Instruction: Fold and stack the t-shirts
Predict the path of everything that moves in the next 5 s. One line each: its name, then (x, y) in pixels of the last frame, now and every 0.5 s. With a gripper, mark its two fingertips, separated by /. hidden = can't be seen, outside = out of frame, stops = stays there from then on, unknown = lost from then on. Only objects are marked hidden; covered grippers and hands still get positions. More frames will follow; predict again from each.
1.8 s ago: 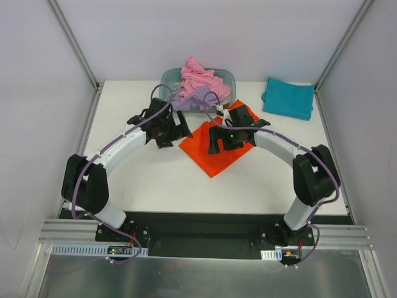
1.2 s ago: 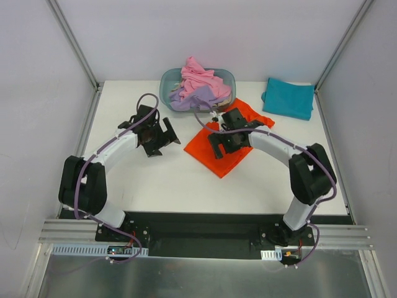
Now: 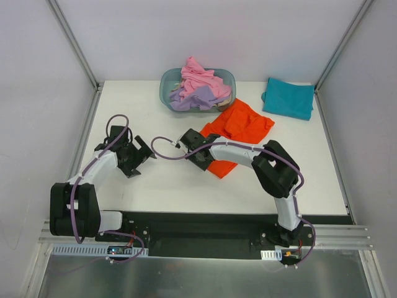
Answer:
orange t-shirt: (228, 137) (210, 166) (201, 178) (201, 175) (202, 176) (202, 174) (203, 169) stops
robot's left gripper: (140, 172)/(155, 157) (135, 171)/(150, 156) (134, 167)/(149, 152) (135, 166)/(150, 151) (156, 163)/(173, 153) (174, 166)/(191, 158) (177, 177)/(194, 168) (166, 158)/(185, 152) (170, 164)/(184, 161) (181, 163)/(182, 163) (182, 166)/(182, 166)
robot's right gripper: (204, 167)/(206, 164) (190, 180)/(190, 180) (193, 171)/(193, 171) (210, 161)/(210, 161) (213, 159)/(228, 158) (204, 184)/(217, 181) (210, 164)/(226, 161) (244, 130)/(267, 127) (231, 157)/(251, 157) (223, 168)/(239, 171) (222, 171)/(230, 173)

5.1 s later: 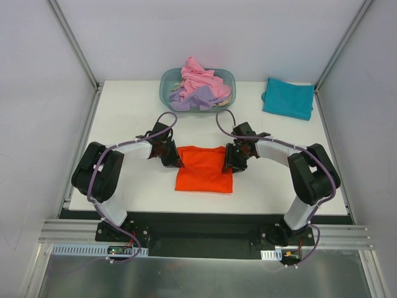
orange t-shirt: (204, 169) (205, 165) (242, 130) (258, 115) (263, 99) (273, 87) (280, 86) (283, 91) (286, 94) stops
robot's left gripper: (182, 166)/(182, 165) (169, 162)/(185, 156) (144, 147)/(163, 139) (138, 151)/(158, 142) (137, 146)/(157, 137) (135, 147)/(155, 138) (135, 147)/(155, 138) (136, 147)/(156, 138) (139, 146)/(159, 137) (138, 140)/(157, 131) (135, 149)/(155, 140)
robot's right gripper: (222, 171)/(228, 173) (225, 162)/(226, 162) (258, 122)/(259, 122) (276, 103)/(277, 103) (279, 87)/(279, 87) (288, 75)/(288, 75) (293, 75)/(293, 75) (301, 83)/(302, 83) (296, 91)/(314, 97) (304, 70)/(327, 75) (275, 113)/(295, 119)

